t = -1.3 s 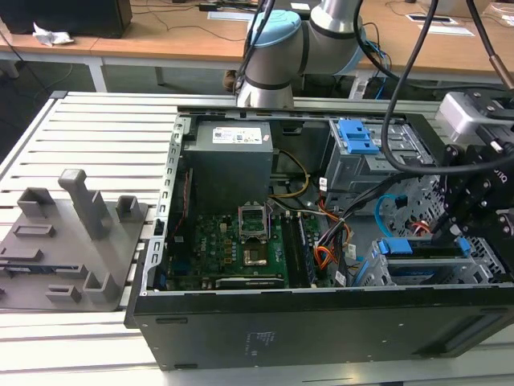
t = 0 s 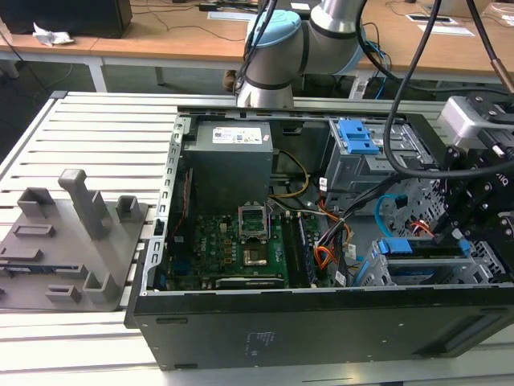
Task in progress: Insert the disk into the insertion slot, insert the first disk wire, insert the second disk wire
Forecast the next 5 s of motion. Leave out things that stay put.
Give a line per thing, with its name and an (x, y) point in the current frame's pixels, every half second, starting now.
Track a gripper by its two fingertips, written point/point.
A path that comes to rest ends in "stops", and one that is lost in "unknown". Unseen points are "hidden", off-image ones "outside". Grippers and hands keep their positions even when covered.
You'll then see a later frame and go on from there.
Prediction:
gripper: (441, 228)/(446, 237) (447, 220)/(452, 229) (455, 210)/(461, 219) (455, 210)/(461, 219) (457, 212)/(459, 216) (458, 214)/(458, 214) (458, 214)/(458, 214) (445, 215)/(445, 216) (441, 218)/(442, 218) stops

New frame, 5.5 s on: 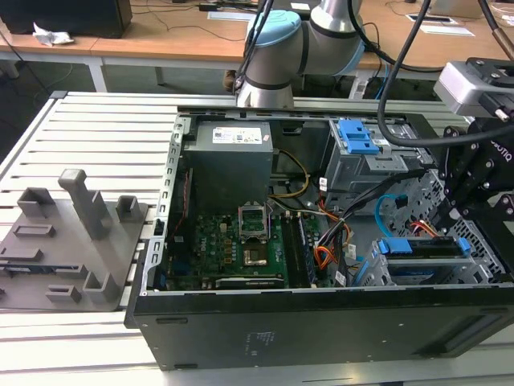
gripper: (441, 218)/(442, 219) (436, 210)/(447, 228) (436, 209)/(446, 226) (434, 205)/(444, 222) (432, 204)/(443, 221) (431, 204)/(445, 221) (428, 200)/(442, 216) (424, 193)/(437, 209) (418, 192)/(432, 207) (415, 192)/(428, 207) (410, 190)/(423, 205)

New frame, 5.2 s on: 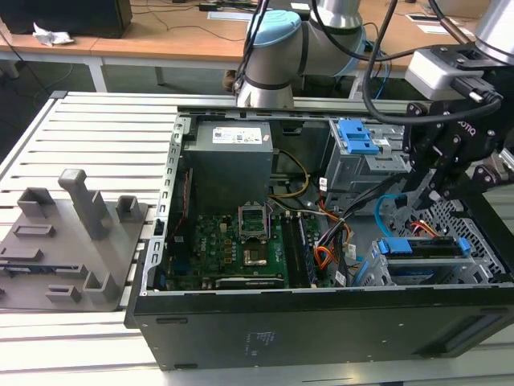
gripper: (409, 188)/(422, 203) (402, 187)/(415, 202) (392, 191)/(404, 206) (392, 191)/(404, 206) (396, 197)/(399, 201) (397, 200)/(400, 203) (401, 207)/(404, 211) (405, 214)/(408, 218) (407, 219)/(410, 223) stops

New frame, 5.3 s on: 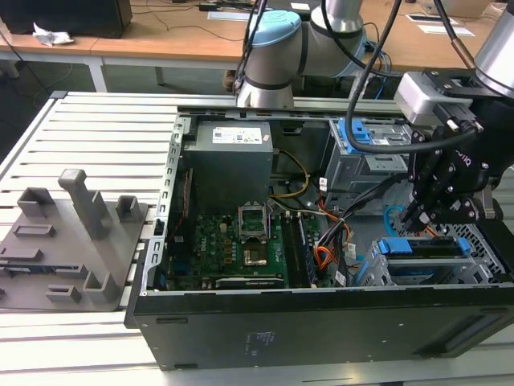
blue SATA cable: (394, 220) (394, 220) (395, 220) (396, 220) (396, 221) (397, 222) (400, 221) (402, 221) stops
gripper: (408, 219)/(411, 224) (416, 220)/(418, 224) (416, 221)/(418, 225) (414, 224)/(417, 228) (414, 226)/(416, 230) (415, 228)/(417, 232) (419, 229)/(422, 233) (424, 230)/(426, 234) (426, 231)/(428, 235) (427, 234)/(429, 239) (427, 235)/(429, 240)

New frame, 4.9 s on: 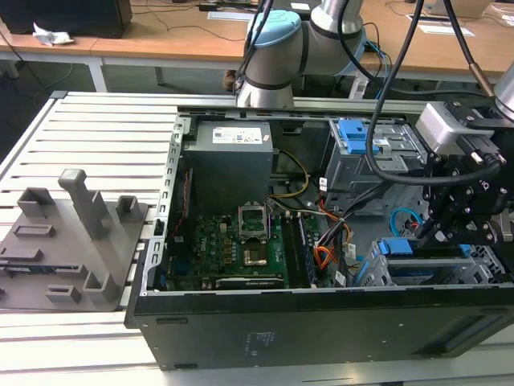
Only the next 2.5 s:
gripper: (427, 235)/(429, 240) (426, 233)/(431, 242) (433, 223)/(439, 232) (437, 217)/(443, 227) (440, 221)/(441, 222) (440, 221)/(441, 222)

